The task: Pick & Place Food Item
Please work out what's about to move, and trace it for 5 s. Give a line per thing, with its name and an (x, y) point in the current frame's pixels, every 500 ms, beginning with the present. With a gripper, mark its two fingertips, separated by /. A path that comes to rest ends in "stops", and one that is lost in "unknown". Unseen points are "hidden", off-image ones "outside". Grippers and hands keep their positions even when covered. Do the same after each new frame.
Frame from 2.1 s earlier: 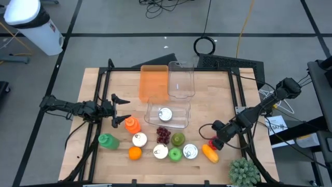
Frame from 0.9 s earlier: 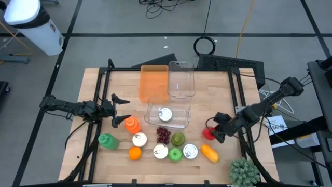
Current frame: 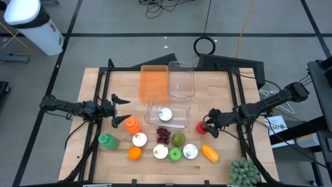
red bell pepper: (202, 128) (201, 127) (199, 127) (197, 126) (195, 126) (195, 116) (194, 105) (188, 94) (182, 84) (176, 73) (176, 74)
robot's right gripper: (203, 130)/(205, 124) (202, 132)/(203, 122) (199, 132)/(200, 121) (198, 131)/(199, 120) (198, 130)/(199, 121) (198, 128)/(199, 120) (194, 110)/(197, 101) (185, 92)/(187, 85) (176, 73)/(180, 70) (175, 74)/(179, 71) (174, 75)/(179, 71)

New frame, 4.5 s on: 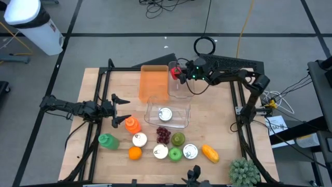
yellow mango: (210, 153) (210, 153) (210, 153) (210, 153) (210, 153) (210, 153) (210, 153) (210, 151) (206, 130) (197, 103) (188, 77)
robot's right gripper: (175, 74)/(179, 71) (174, 75)/(179, 71) (174, 76)/(179, 71) (184, 84)/(188, 76) (204, 128)/(206, 117) (210, 155)/(213, 143) (209, 157)/(212, 147) (210, 153)/(212, 147) (203, 138)/(205, 131) (188, 97)/(192, 91) (183, 75)/(187, 71)

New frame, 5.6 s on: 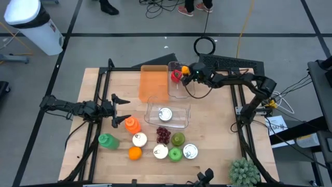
tin can with blue label: (190, 152) (190, 152) (190, 152) (190, 152) (190, 152) (190, 152) (190, 152) (190, 152) (190, 152) (192, 149) (198, 139)
robot's right gripper: (183, 73)/(188, 70) (183, 73)/(190, 69) (184, 74)/(191, 68) (193, 104)/(195, 96) (201, 124)/(200, 114) (199, 130)/(197, 119) (192, 149)/(193, 139) (192, 146)/(195, 138) (193, 147)/(197, 139) (198, 141)/(203, 133) (205, 138)/(212, 132)

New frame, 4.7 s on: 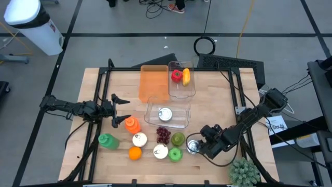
tin can with blue label: (193, 147) (200, 133) (204, 111) (206, 98) (206, 91) (207, 89) (206, 92) (202, 97) (198, 104) (194, 112) (187, 115)
robot's left gripper: (130, 102)/(131, 116) (130, 102)/(131, 116) (130, 102)/(131, 116) (130, 102)/(131, 116) (130, 102)/(131, 116) (130, 102)/(131, 116) (130, 102)/(131, 116) (130, 102)/(131, 116) (129, 101)/(129, 113) (125, 93)/(125, 104) (150, 103)/(151, 117)
robot's right gripper: (200, 140)/(206, 133) (210, 136)/(217, 131) (210, 126)/(218, 122) (209, 108)/(217, 105) (205, 105)/(213, 102) (202, 96)/(212, 93) (200, 91)/(210, 89) (198, 96)/(202, 95) (194, 105)/(196, 102) (191, 112)/(192, 108) (183, 116)/(183, 112)

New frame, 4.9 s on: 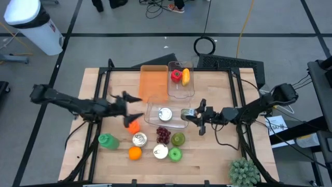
tin can with blue label: (188, 114) (179, 118) (176, 120) (176, 121) (167, 112) (162, 109) (164, 113) (167, 114) (169, 117) stops
clear plastic tray: (168, 112) (168, 112) (168, 112) (168, 112) (168, 112) (168, 112) (168, 112) (169, 117) (171, 124) stops
silver pull-tab can: (165, 115) (165, 115) (165, 115) (165, 115) (165, 115) (165, 115) (165, 115) (167, 118) (169, 121) stops
silver pull-tab can: (161, 152) (161, 152) (161, 152) (161, 152) (161, 152) (161, 152) (161, 152) (159, 158) (156, 168) stops
purple grapes: (163, 136) (163, 136) (163, 136) (163, 136) (163, 136) (163, 136) (163, 136) (161, 140) (158, 145) stops
olive-green round fruit: (178, 139) (178, 139) (178, 139) (178, 139) (178, 139) (178, 139) (178, 139) (176, 148) (172, 160) stops
bright green apple: (175, 154) (175, 154) (175, 154) (175, 154) (175, 154) (175, 154) (175, 154) (173, 163) (170, 176) stops
robot's left gripper: (143, 100)/(145, 114) (168, 111)/(170, 126) (173, 119)/(171, 133) (173, 117)/(173, 124) (168, 113)/(169, 120) (156, 106)/(157, 111) (163, 110)/(163, 115) (162, 107)/(163, 118) (162, 107)/(164, 118) (162, 105)/(164, 116) (162, 104)/(164, 115)
robot's right gripper: (185, 116)/(186, 111) (174, 122)/(174, 117) (173, 123)/(173, 118) (173, 123)/(173, 119) (173, 127)/(173, 115) (174, 129)/(174, 114) (174, 128)/(174, 114) (174, 128)/(174, 114) (174, 128)/(174, 114) (173, 128)/(174, 114) (177, 139)/(178, 124)

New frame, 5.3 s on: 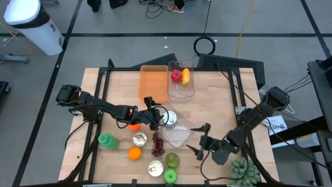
tin can with blue label: (169, 118) (170, 118) (170, 118) (166, 115) (163, 111) (160, 109) stops
clear plastic tray: (171, 124) (172, 124) (172, 124) (169, 120) (167, 116) (165, 112) stops
silver pull-tab can: (169, 121) (170, 121) (170, 121) (166, 118) (163, 114) (160, 112) stops
robot's left gripper: (162, 104)/(164, 115) (164, 111)/(164, 124) (159, 106)/(158, 119) stops
robot's right gripper: (185, 144)/(190, 130) (191, 140)/(197, 128) (189, 134)/(195, 124) (186, 119)/(194, 109) (187, 110)/(196, 101) (186, 115)/(194, 105) (186, 125)/(192, 114) (177, 154)/(175, 139) (171, 164)/(168, 152) (170, 158)/(168, 153) (169, 155)/(169, 155)

